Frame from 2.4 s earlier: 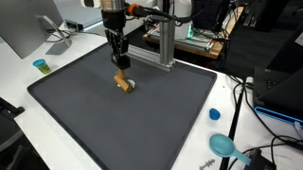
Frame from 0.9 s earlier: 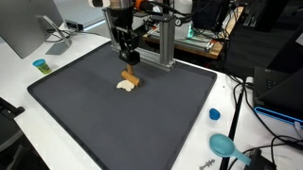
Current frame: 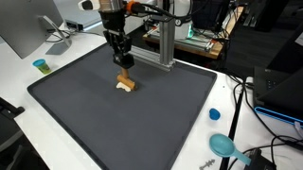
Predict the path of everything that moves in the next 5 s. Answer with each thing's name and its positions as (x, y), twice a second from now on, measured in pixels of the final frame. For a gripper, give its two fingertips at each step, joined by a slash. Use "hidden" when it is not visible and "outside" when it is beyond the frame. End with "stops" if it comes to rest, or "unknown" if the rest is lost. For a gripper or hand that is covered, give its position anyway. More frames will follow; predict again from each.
wooden roller with black grip block: (125, 75) (124, 76) (122, 77) (120, 79) (114, 84) (120, 78) (126, 73) (124, 77) (124, 78) (125, 77) (129, 76)
gripper: (118, 57)/(125, 60) (116, 58)/(123, 61) (113, 59)/(119, 62) (111, 60)/(117, 63) (107, 65)/(112, 68) (111, 57)/(117, 60) (119, 52)/(126, 55) (116, 59)/(122, 63) stops

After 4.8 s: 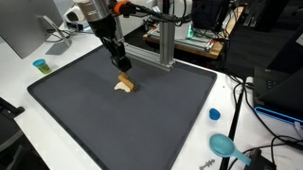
wooden roller with black grip block: (125, 76) (133, 74) (135, 71) (134, 60) (134, 40) (136, 36) (142, 25) (144, 25) (146, 27) (150, 29) (151, 29)
gripper: (117, 58)/(122, 63) (121, 59)/(126, 63) (124, 57)/(129, 61) (126, 40)/(133, 44) (130, 12)/(137, 16) (132, 12)/(139, 16) outside outside/(148, 3) (141, 3)/(149, 6) (144, 3)/(155, 6) outside

